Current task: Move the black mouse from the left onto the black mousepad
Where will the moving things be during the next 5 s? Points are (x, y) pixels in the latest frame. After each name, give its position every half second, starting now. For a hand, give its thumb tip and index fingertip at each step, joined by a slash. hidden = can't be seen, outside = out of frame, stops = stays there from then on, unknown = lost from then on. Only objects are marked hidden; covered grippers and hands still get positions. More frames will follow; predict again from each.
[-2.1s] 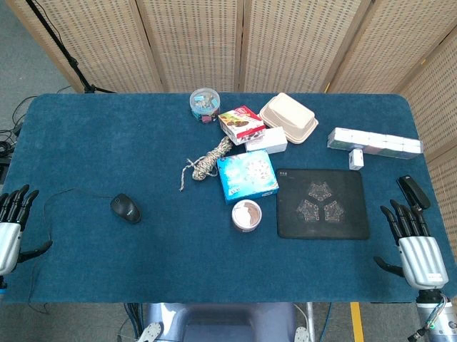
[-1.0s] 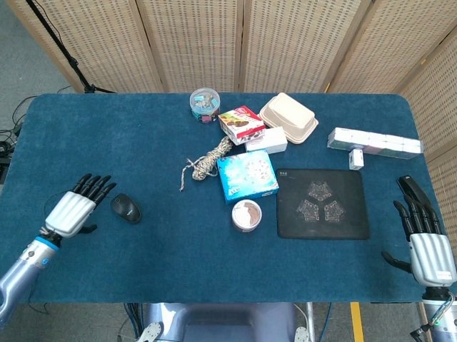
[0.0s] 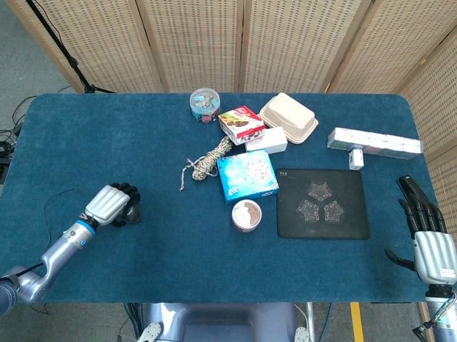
black wired mouse: (126, 208) (127, 210) (149, 223) (211, 254) (242, 257) (251, 252) stops
left robot hand: (124, 223)/(139, 197) (124, 224)/(140, 199) (147, 236)/(165, 212) (211, 265)/(232, 246) (246, 270)/(268, 251) (239, 259)/(268, 233) (166, 238)/(191, 198) (81, 223)/(79, 170) (48, 227)/(33, 171) (45, 225)/(29, 169) (44, 224)/(26, 167)
right robot hand: (385, 250)/(399, 199) (385, 251)/(398, 200) (385, 251)/(399, 200) (388, 250)/(405, 199) (392, 250)/(410, 199) (390, 251)/(408, 200) (373, 253)/(383, 201) (337, 261)/(337, 208) (297, 275)/(289, 223) (267, 281)/(258, 232) (252, 276)/(248, 227)

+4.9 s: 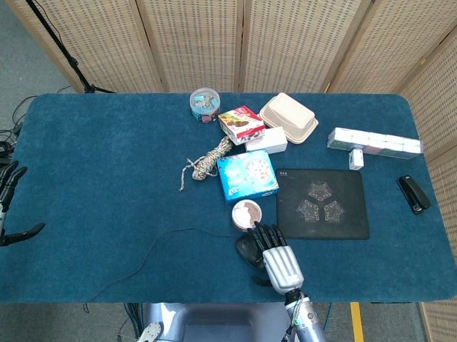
black wired mouse: (251, 252) (251, 252) (252, 247) (253, 244) (253, 244) (253, 244) (253, 244) (254, 245) (255, 240) (268, 228) (299, 205)
right robot hand: (253, 278)/(248, 229) (249, 272)/(248, 224) (255, 263)/(260, 218) (258, 257)/(267, 213) (257, 258)/(267, 213) (253, 263)/(259, 215) (251, 257)/(258, 212) (250, 258)/(258, 214) (252, 255)/(258, 224) (264, 242)/(272, 212) (292, 218)/(305, 190)

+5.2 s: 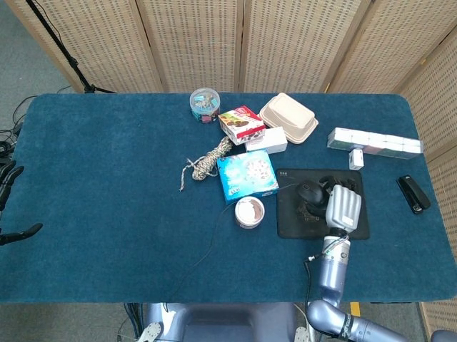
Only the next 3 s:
black wired mouse: (314, 194) (317, 200) (322, 204) (324, 200) (320, 204) stops
left robot hand: (42, 224)/(24, 167) (38, 226)/(18, 168) (34, 228)/(13, 170) (34, 227)/(12, 170) (34, 227)/(12, 170) (36, 228)/(15, 170) (38, 231)/(19, 175)
right robot hand: (306, 206)/(320, 180) (309, 210)/(325, 186) (314, 214)/(331, 191) (316, 210)/(333, 188) (313, 214)/(332, 186) (304, 213)/(331, 175) (323, 234)/(333, 180)

